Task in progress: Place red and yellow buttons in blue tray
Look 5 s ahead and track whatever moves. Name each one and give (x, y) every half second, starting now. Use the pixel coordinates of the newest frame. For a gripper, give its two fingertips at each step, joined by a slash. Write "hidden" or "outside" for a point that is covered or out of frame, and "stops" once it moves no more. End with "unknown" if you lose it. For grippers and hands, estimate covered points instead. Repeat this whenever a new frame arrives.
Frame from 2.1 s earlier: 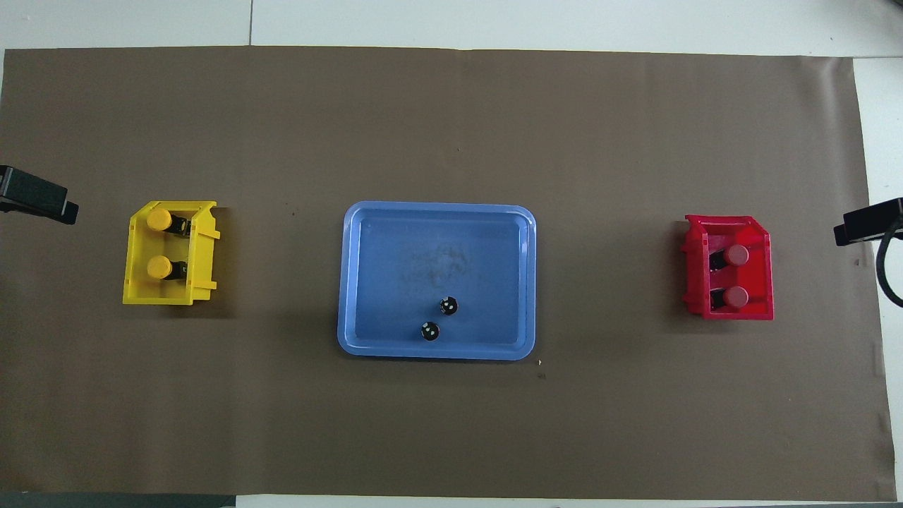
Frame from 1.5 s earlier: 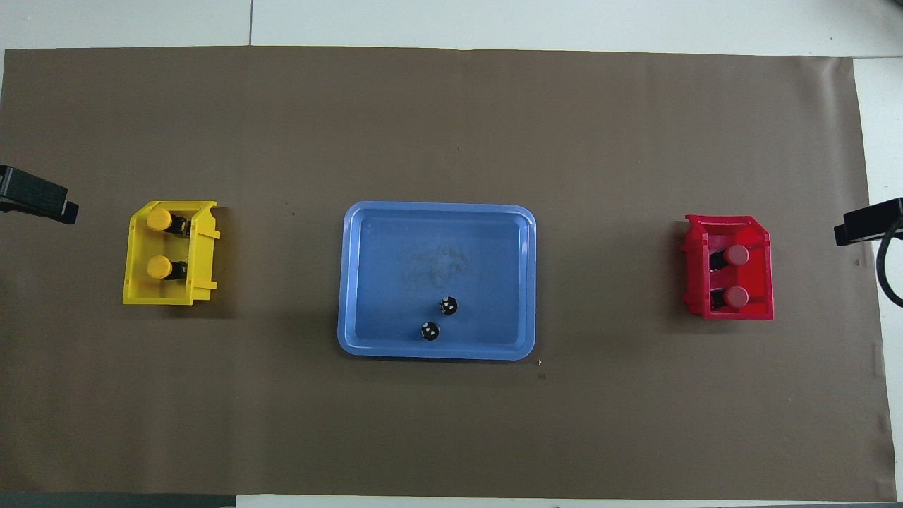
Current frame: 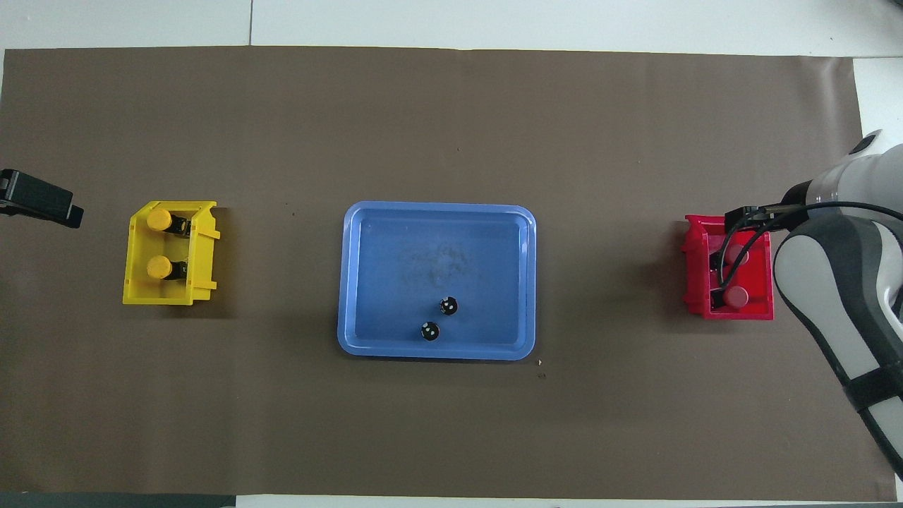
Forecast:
red button with black body: (729, 257) (729, 257) (729, 257) (731, 254) (726, 233) (610, 182) hidden hidden (453, 237) stops
yellow button with black body: (168, 222) (168, 222) (168, 222) (168, 222) (168, 222) (168, 222) (168, 222) (168, 222) (168, 222) (152, 219) (241, 217)
robot's left gripper: (70, 217)/outside (70, 216)/outside (69, 216)/outside (72, 208)/outside (120, 207)/(61, 205) (147, 203)/(101, 201) (166, 211)/(123, 211) (178, 216)/(136, 216) (178, 218)/(144, 219) (159, 220)/(135, 221) (249, 197)/(222, 201)
robot's right gripper: (770, 223)/(729, 225) (756, 233)/(718, 235) (752, 242)/(715, 243) (742, 250)/(720, 251) (764, 219)/(739, 222) (574, 184)/(548, 182) (468, 224)/(445, 221) (466, 235)/(444, 231) (475, 230)/(435, 222) (677, 180)/(625, 177) (784, 254)/(743, 258)

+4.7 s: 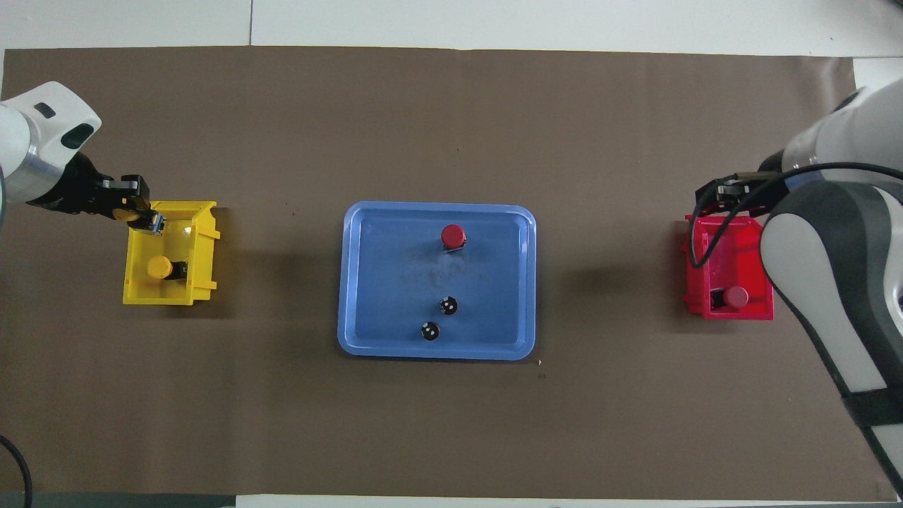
red button with black body: (729, 298) (729, 298) (729, 298) (729, 298) (729, 298) (730, 291) (677, 240) (569, 228) hidden hidden (508, 246)
yellow button with black body: (138, 217) (324, 218) (386, 237) (409, 246) stops
robot's left gripper: (147, 203)/(119, 205) (340, 210)/(315, 216) (405, 240)/(382, 245) (422, 236)/(387, 244) (329, 226)/(268, 230) (168, 233)/(108, 232) (162, 249)/(120, 249) (171, 254)/(131, 254) (177, 257)/(138, 257) (172, 263)/(140, 263) (164, 257)/(140, 258)
robot's right gripper: (764, 221)/(717, 223) (780, 262)/(742, 266) (763, 265)/(728, 269) (753, 280)/(720, 283) (746, 289)/(716, 292) (742, 286)/(720, 289) (722, 225)/(696, 229) (565, 210)/(540, 208) (518, 241)/(495, 239) (524, 243)/(495, 241) (629, 186)/(570, 175)

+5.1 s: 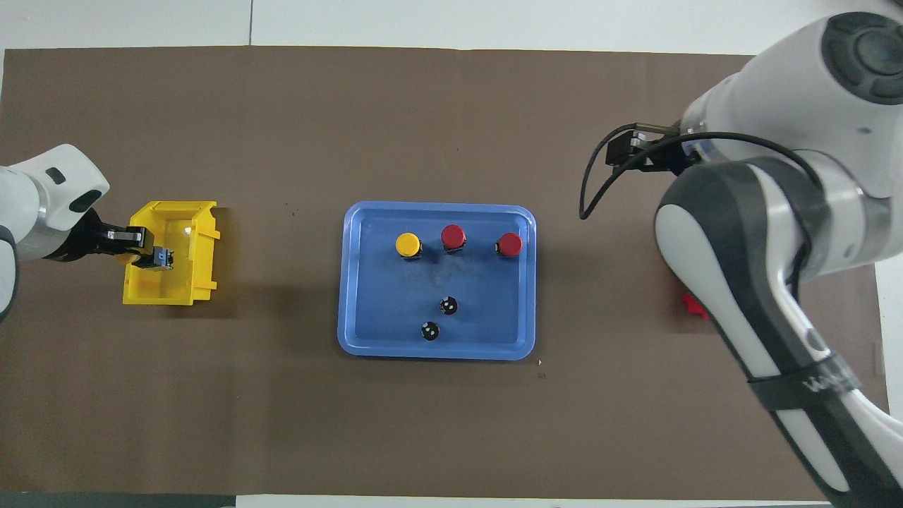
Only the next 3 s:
yellow button with black body: (148, 257) (285, 255) (355, 253) (370, 250) stops
robot's left gripper: (146, 248)/(119, 248) (310, 242)/(284, 246) (357, 242)/(334, 247) (371, 242)/(349, 247) (375, 239)/(342, 247) (366, 229)/(310, 239) (207, 212)/(138, 211)
robot's right gripper: (681, 180)/(619, 168) (895, 204)/(814, 197) outside/(833, 221) outside/(827, 229) (894, 222)/(815, 221) stops

